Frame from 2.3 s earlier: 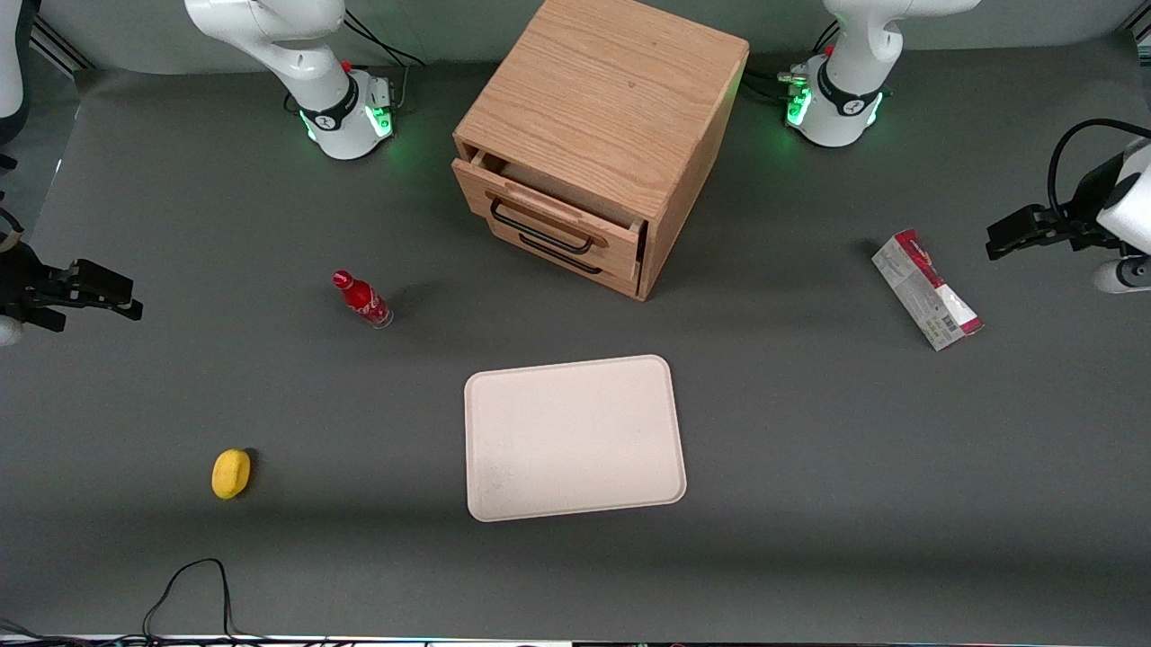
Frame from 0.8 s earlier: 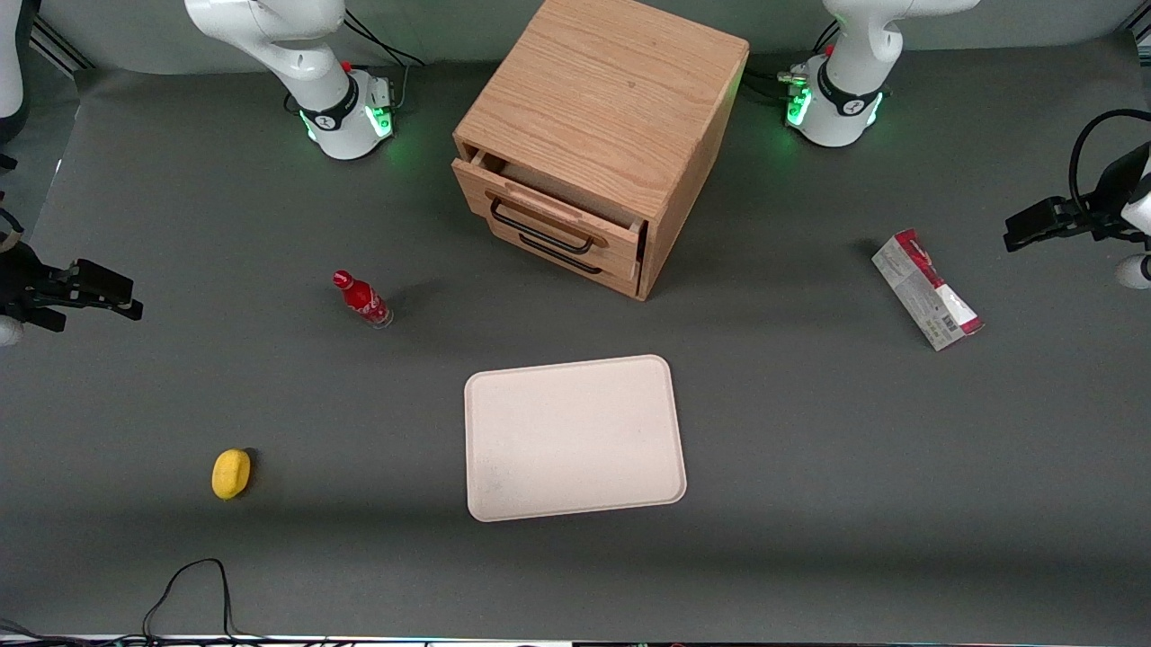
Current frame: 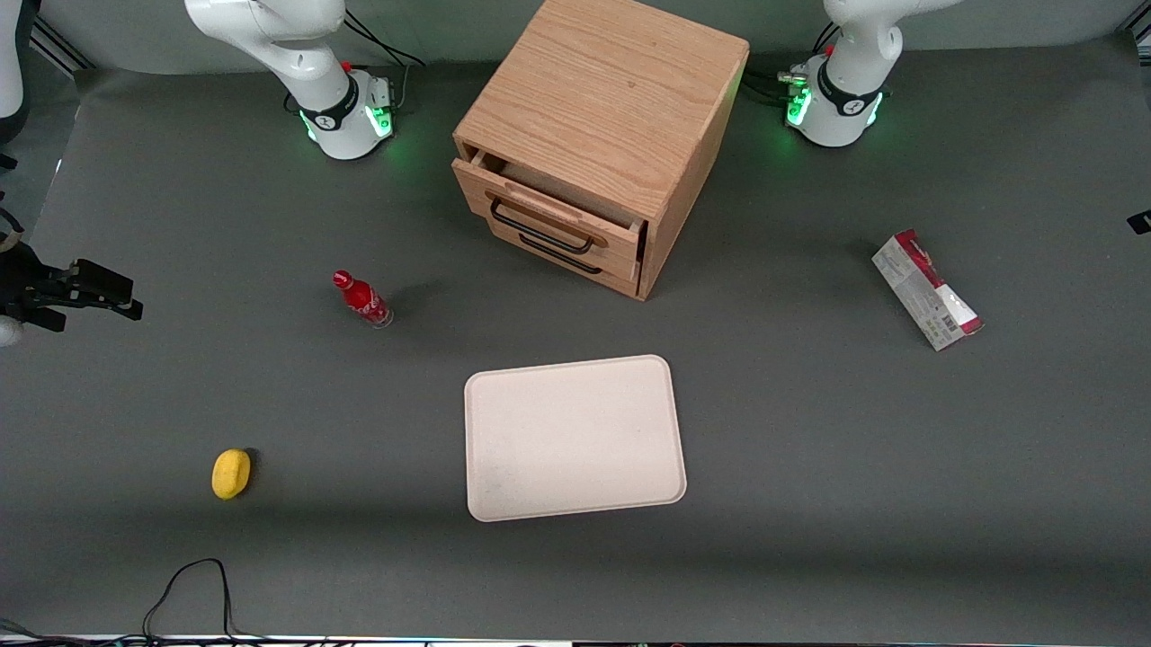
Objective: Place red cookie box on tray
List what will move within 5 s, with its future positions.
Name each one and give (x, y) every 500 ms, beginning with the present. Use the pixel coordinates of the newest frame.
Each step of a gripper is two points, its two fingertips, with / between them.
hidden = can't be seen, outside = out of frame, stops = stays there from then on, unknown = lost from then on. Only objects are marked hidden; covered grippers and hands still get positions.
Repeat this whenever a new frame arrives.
gripper: (1135, 225)/outside (1069, 243)/(1123, 210) (976, 286)/(1020, 256) (923, 295)/(960, 269) (908, 303)/(943, 277) (915, 298)/(935, 285) (928, 290)/(934, 286) (1026, 254)/(1027, 254) (1036, 270)/(1055, 258) (1015, 274)/(1073, 240) (943, 295)/(987, 269)

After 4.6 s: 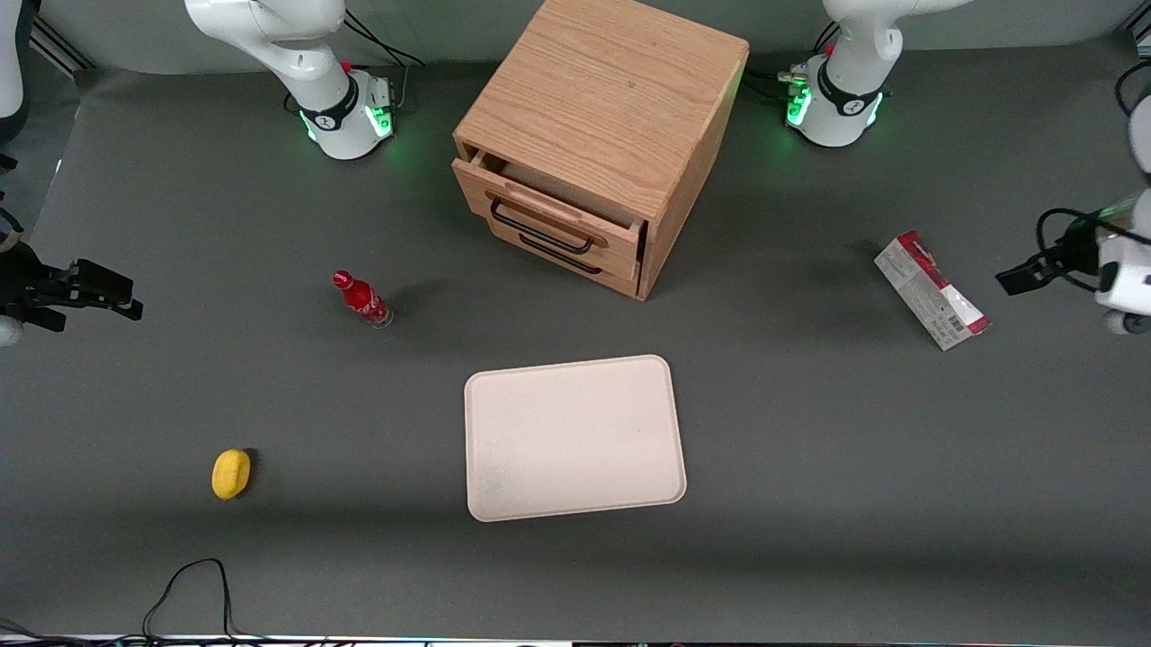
red and white cookie box: (932, 289) (932, 289) (932, 289) (932, 292) (952, 288) (1005, 259) (851, 294) (701, 363) (649, 409) (648, 419) (649, 419)
gripper: (1003, 280)/(1059, 247) (935, 296)/(977, 271) (912, 303)/(948, 281) (920, 299)/(932, 291) (944, 295)/(947, 293) (1020, 256)/(1024, 254) (891, 292)/(895, 290) (667, 370)/(671, 369) (642, 414)/(645, 413) (644, 419)/(648, 419) (632, 424)/(667, 418)

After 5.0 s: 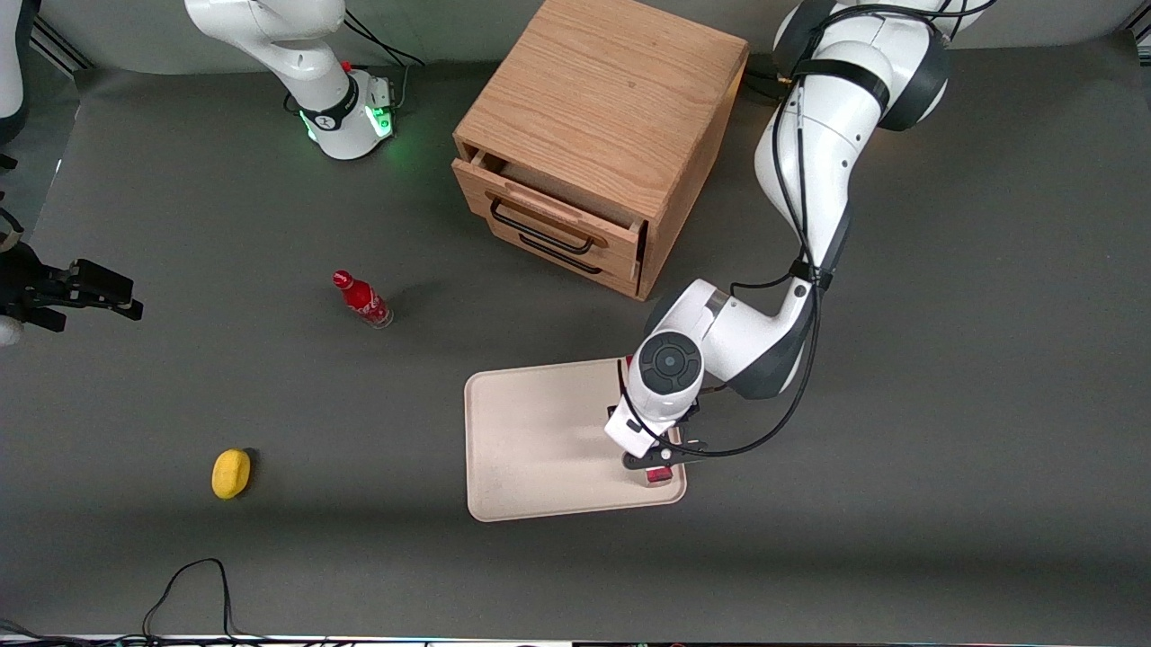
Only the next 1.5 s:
gripper: (633, 423)/(665, 418) (687, 424)/(744, 417) (857, 355)/(927, 350) (990, 270)/(1066, 263)

